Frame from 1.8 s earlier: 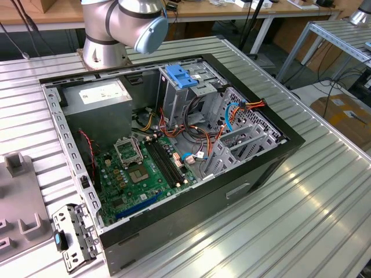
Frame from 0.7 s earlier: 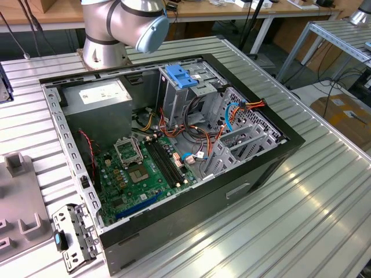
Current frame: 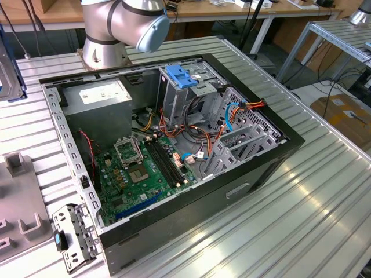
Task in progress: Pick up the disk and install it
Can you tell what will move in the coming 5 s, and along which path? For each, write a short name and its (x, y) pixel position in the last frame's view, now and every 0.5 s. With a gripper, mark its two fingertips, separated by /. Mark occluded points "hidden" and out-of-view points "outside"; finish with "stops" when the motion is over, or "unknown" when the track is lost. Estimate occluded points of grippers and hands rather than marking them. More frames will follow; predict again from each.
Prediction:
hard disk in blue caddy: (1, 65) (1, 59) (2, 56) (3, 56) (6, 56) (13, 56) (23, 55) (36, 53) (40, 52) stops
gripper: outside outside outside outside outside outside outside (2, 33)/(5, 43) (6, 33)/(9, 43) stops

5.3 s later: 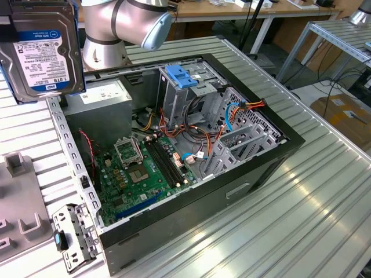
hard disk in blue caddy: (42, 52) (55, 51) (67, 51) (79, 50) (91, 49) (103, 52) (114, 57) (123, 60) (128, 62) stops
gripper: (8, 32)/(11, 43) (18, 32)/(21, 42) (38, 30)/(41, 40) (56, 29)/(61, 38) (73, 29)/(78, 38) (78, 35)/(83, 44) (93, 40)/(99, 49) (106, 43)/(111, 52) (110, 47)/(116, 56) stops

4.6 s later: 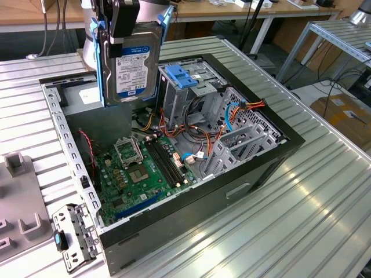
hard disk in blue caddy: (129, 63) (129, 63) (129, 63) (130, 64) (136, 70) (148, 75) (158, 76) (166, 76) (169, 77) (173, 78) (176, 79)
gripper: (110, 47)/(116, 56) (110, 47)/(116, 56) (110, 48)/(116, 57) (110, 48)/(117, 57) (117, 57)/(123, 67) (131, 60)/(138, 69) (145, 58)/(153, 67) (150, 61)/(157, 71) (154, 66)/(162, 76) (158, 67)/(166, 77) (160, 63)/(169, 73)

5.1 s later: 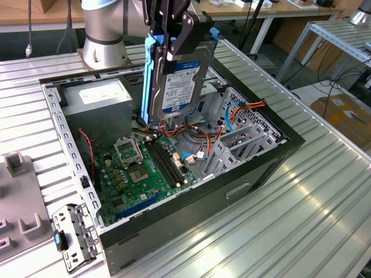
hard disk in blue caddy: (177, 79) (187, 84) (196, 88) (206, 91) (216, 93) (226, 95) (237, 97) (241, 97) (246, 98) (251, 99) (254, 100)
gripper: (161, 64)/(170, 74) (168, 72)/(177, 83) (176, 75)/(185, 86) (193, 73)/(202, 83) (202, 74)/(212, 84) (210, 80)/(221, 90) (227, 80)/(238, 90) (240, 77)/(251, 87) (246, 77)/(256, 87) (246, 82)/(257, 92) (249, 85)/(260, 94)

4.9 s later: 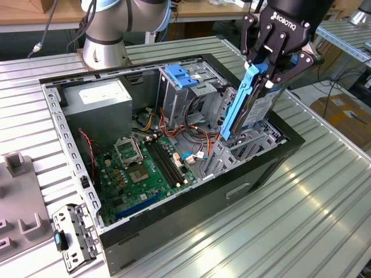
hard disk in blue caddy: (254, 100) (254, 101) (253, 103) (253, 104) (253, 106) (253, 108) (252, 110) (251, 112) (250, 114) (249, 117) (248, 119)
gripper: (249, 85)/(259, 94) (249, 85)/(260, 95) (248, 87)/(259, 96) (247, 90)/(257, 99) (247, 92)/(257, 101) (247, 94)/(258, 103) (247, 95)/(257, 105) (246, 98)/(256, 107) (244, 101)/(254, 111) (243, 105)/(253, 114) (242, 107)/(252, 117)

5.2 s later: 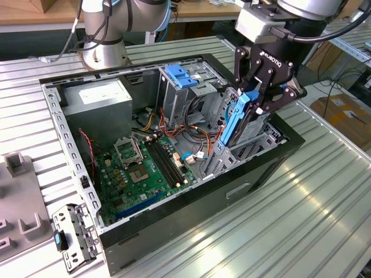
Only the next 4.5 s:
hard disk in blue caddy: (248, 120) (246, 122) (245, 124) (244, 126) (243, 128) (242, 130) (241, 133) (240, 136) (238, 138) (237, 140)
gripper: (242, 108)/(251, 118) (241, 111)/(250, 120) (240, 113)/(249, 123) (239, 116)/(248, 125) (238, 118)/(247, 128) (237, 121)/(246, 131) (236, 124)/(244, 134) (234, 127)/(243, 137) (233, 131)/(242, 140) (232, 133)/(241, 142)

